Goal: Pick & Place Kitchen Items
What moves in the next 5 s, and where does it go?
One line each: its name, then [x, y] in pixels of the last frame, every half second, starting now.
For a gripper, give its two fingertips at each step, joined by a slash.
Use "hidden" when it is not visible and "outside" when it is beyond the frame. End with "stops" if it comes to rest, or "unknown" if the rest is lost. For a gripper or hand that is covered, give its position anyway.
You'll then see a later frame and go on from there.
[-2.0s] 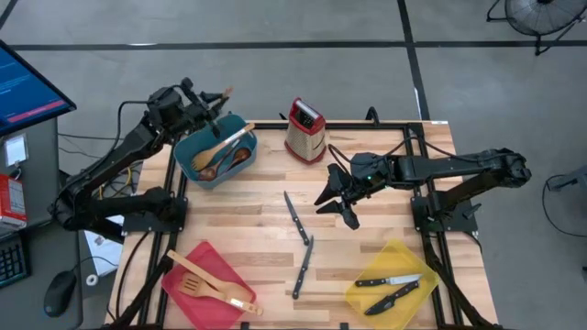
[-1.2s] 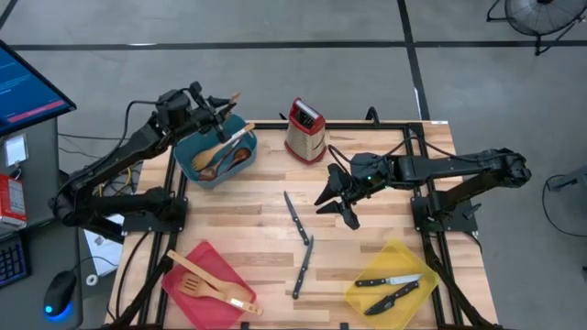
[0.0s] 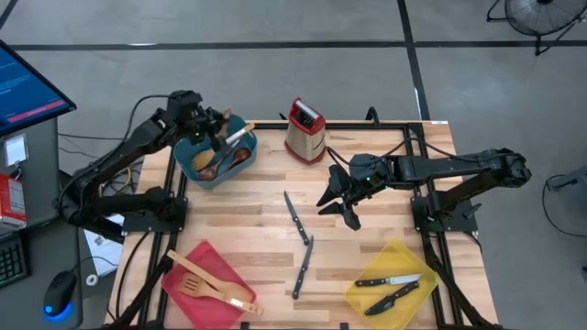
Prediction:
wooden cooking utensil: [223, 128] [211, 131] [213, 131] [216, 134] [220, 138] [220, 139] [221, 136] [225, 131] [225, 138] [224, 152] [224, 152]
robot's left gripper: [228, 119]/[227, 118] [214, 121]/[213, 120] [215, 122]/[214, 120] [217, 123]/[216, 122] [222, 129]/[219, 123] [223, 131]/[215, 117] [221, 119]/[210, 103] [231, 118]/[220, 102] [234, 115]/[223, 100] [235, 117]/[225, 101] [244, 122]/[238, 101]

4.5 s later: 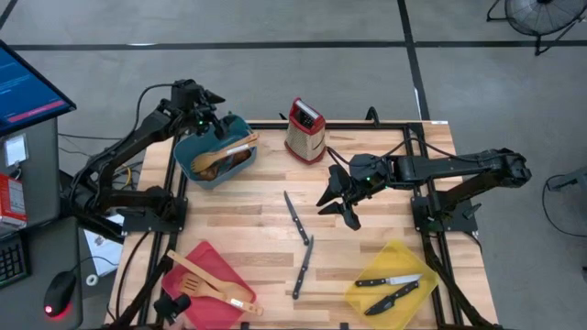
robot's left gripper: [235, 117]/[225, 101] [244, 122]/[238, 101] [243, 124]/[249, 117] [242, 112]/[249, 112] [259, 154]/[256, 161] [278, 194]/[271, 217] [287, 209]/[280, 230] [261, 185]/[262, 207] [249, 176]/[251, 199] [242, 175]/[242, 197] [223, 170]/[224, 189]
robot's right gripper: [318, 214]/[317, 206] [318, 214]/[317, 206] [318, 214]/[316, 206] [318, 213]/[316, 205] [318, 213]/[316, 205] [318, 214]/[316, 206] [319, 218]/[318, 210] [307, 218]/[309, 212] [301, 219]/[304, 213] [295, 227]/[302, 216] [296, 229]/[303, 219]

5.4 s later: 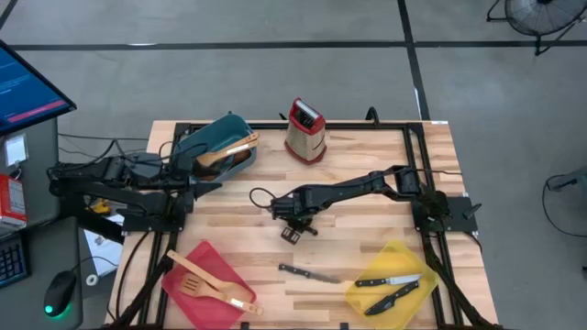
black-handled knife: [294, 218] [296, 213] [290, 201] [293, 187] [295, 190] [294, 192] [294, 193] [297, 208] [325, 247] [353, 274] [379, 284]
robot's left gripper: [221, 174]/[222, 184] [216, 178]/[216, 178] [220, 178]/[220, 178] [223, 175]/[223, 175] [223, 194]/[223, 194] [229, 204]/[229, 204] stops
robot's right gripper: [299, 225]/[301, 221] [302, 220]/[303, 217] [298, 206]/[300, 203] [300, 192]/[302, 189] [304, 195]/[305, 191] [302, 199]/[304, 195] [302, 200]/[303, 195] [301, 211]/[302, 205] [353, 285]/[348, 278] [362, 276]/[361, 270] [395, 289]/[395, 283]

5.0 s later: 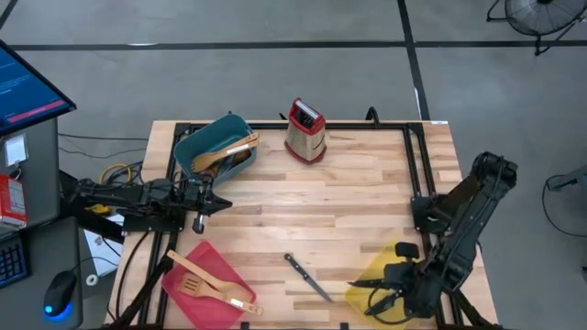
black-handled knife: [379, 284] [391, 291] stops
robot's right gripper: [395, 289]/[395, 283] [407, 292]/[406, 287] [407, 293]/[406, 288] [406, 291]/[405, 285] [409, 295]/[407, 278] [350, 262]/[356, 247] [302, 240]/[309, 226] [291, 257]/[297, 243] [292, 255]/[297, 240] [287, 251]/[293, 237] [282, 252]/[288, 237]

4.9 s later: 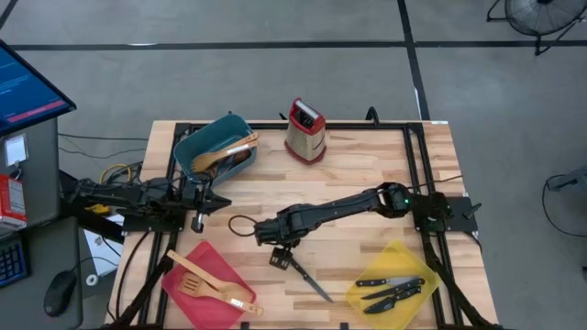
black-handled knife: [307, 278] [307, 278] [307, 278] [307, 278] [308, 275] [311, 268] [305, 257] [293, 241] [306, 230] [319, 247] [330, 271]
robot's left gripper: [231, 203]/[231, 203] [231, 203]/[231, 203] [231, 202]/[230, 203] [230, 202]/[230, 202] [231, 202]/[231, 203] [231, 202]/[230, 202] [231, 202]/[230, 202] [231, 202]/[231, 202] [231, 202]/[231, 202] [224, 192]/[223, 192] [223, 188]/[223, 189]
robot's right gripper: [282, 252]/[288, 238] [281, 249]/[287, 235] [285, 252]/[292, 238] [288, 272]/[295, 257] [290, 270]/[297, 256] [293, 262]/[296, 257] [281, 254]/[282, 250] [269, 241]/[271, 236] [287, 219]/[289, 213] [291, 238]/[292, 232] [305, 263]/[306, 256]

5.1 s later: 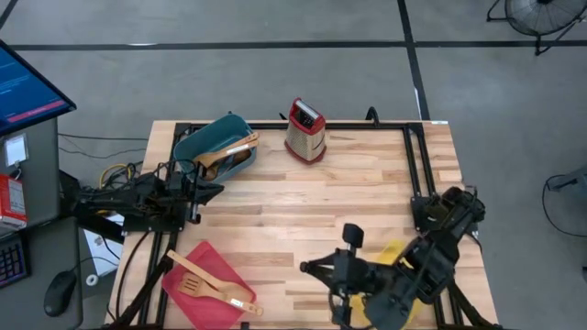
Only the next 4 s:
black-handled knife: [332, 276] [360, 317] [374, 306] [382, 296] stops
robot's right gripper: [308, 267]/[309, 259] [330, 320]/[329, 313] [350, 311]/[350, 304] [363, 293]/[364, 288] [367, 295]/[367, 289] [371, 292]/[371, 287] [369, 296]/[369, 291] [368, 298]/[369, 287] [350, 295]/[350, 275]

